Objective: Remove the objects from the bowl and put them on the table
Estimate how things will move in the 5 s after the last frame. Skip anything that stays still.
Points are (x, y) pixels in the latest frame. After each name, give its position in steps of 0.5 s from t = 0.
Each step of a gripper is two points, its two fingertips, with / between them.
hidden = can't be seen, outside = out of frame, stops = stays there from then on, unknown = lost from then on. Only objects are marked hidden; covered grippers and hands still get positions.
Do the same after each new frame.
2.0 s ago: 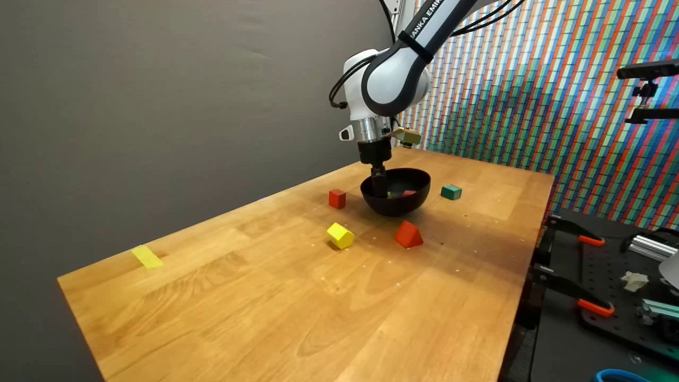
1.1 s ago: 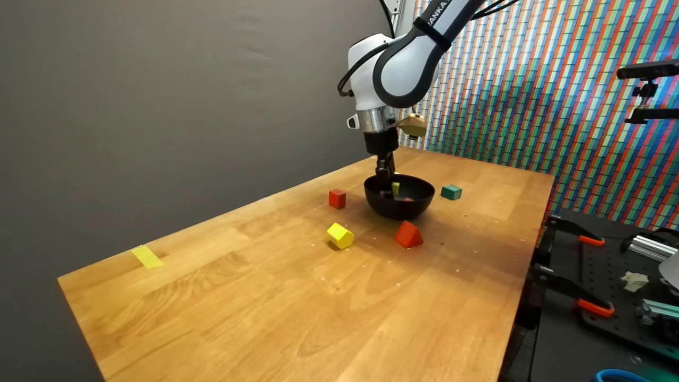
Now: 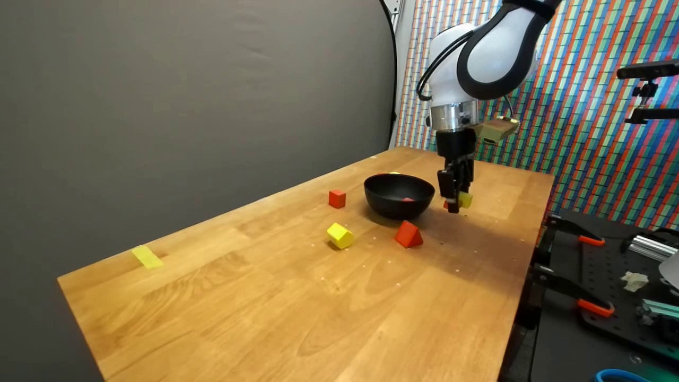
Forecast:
small yellow block: (464, 199) (459, 217) stops
small red block: (451, 205) (448, 225) stops
red cylinder block: (407, 203) (407, 203) (407, 203) (407, 203) (407, 203) (407, 203) (407, 203) (408, 204) (408, 206) (407, 198) (401, 173)
gripper: (462, 204)/(454, 213) (465, 214)/(452, 225) (469, 184)/(454, 200) (446, 142)/(433, 156) (423, 147)/(419, 157) (415, 162)/(412, 172) (412, 173)/(405, 183) (412, 199)/(401, 213) (414, 209)/(401, 223) (414, 212)/(403, 223) (412, 199)/(402, 210)

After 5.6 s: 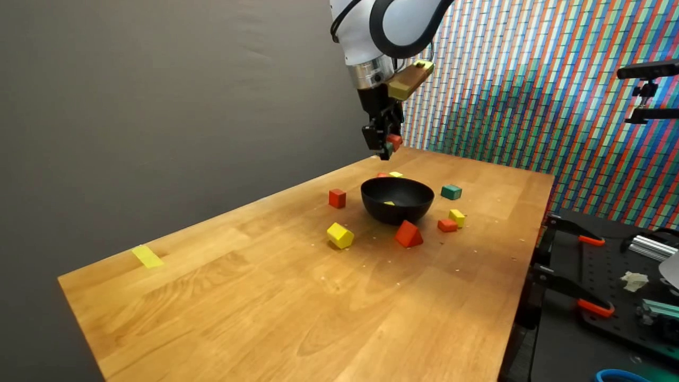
black bowl: (397, 199) (397, 199) (397, 199) (397, 199) (397, 199) (397, 199) (397, 199) (396, 199) (395, 198) (382, 201) (383, 200)
red cylinder block: (394, 142) (373, 120) (344, 123) (339, 145) (334, 168) (324, 178) (318, 179) stops
teal block: (385, 149) (366, 126) (338, 127) (335, 150) (332, 172) (329, 185) stops
gripper: (397, 144)/(386, 159) (375, 122)/(370, 135) (344, 125)/(343, 134) (335, 146)/(335, 153) (337, 170)/(338, 178) (337, 171)/(338, 181) (343, 164)/(344, 174) (372, 176)/(371, 187) (374, 184)/(366, 195) (374, 195)/(361, 206) (400, 194)/(393, 201)

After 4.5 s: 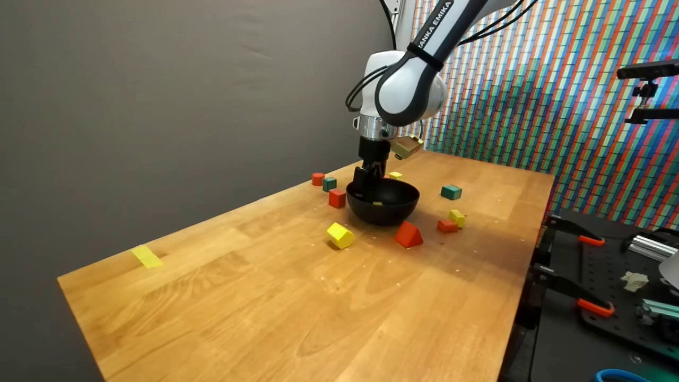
yellow wedge block: (378, 208) (381, 207) (386, 199) (385, 203) (386, 206) (386, 206) hidden hidden hidden (382, 189) (380, 173)
gripper: (373, 195)/(360, 206) (399, 195)/(392, 202) (398, 177)/(397, 178) (405, 175)/(399, 185) (400, 178)/(396, 196) (382, 193)/(382, 208) (383, 196)/(383, 207) (389, 206)/(390, 213) (389, 209)/(389, 214) (391, 182)/(392, 189) (385, 169)/(388, 176)

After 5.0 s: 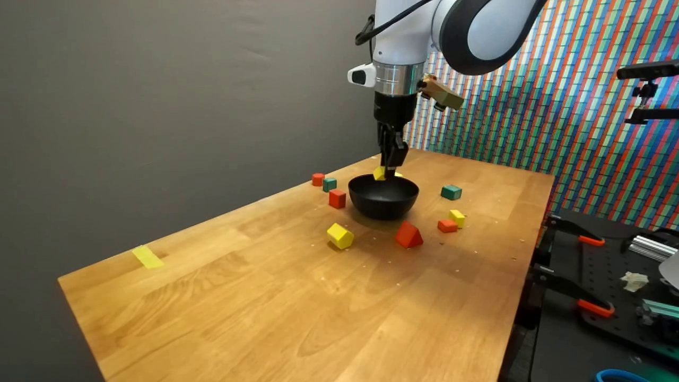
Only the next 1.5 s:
yellow wedge block: (380, 173) (374, 228) (369, 247) (372, 252)
gripper: (385, 169)/(388, 176) (374, 220)/(382, 228) (367, 241)/(379, 248) (363, 249)/(397, 265)

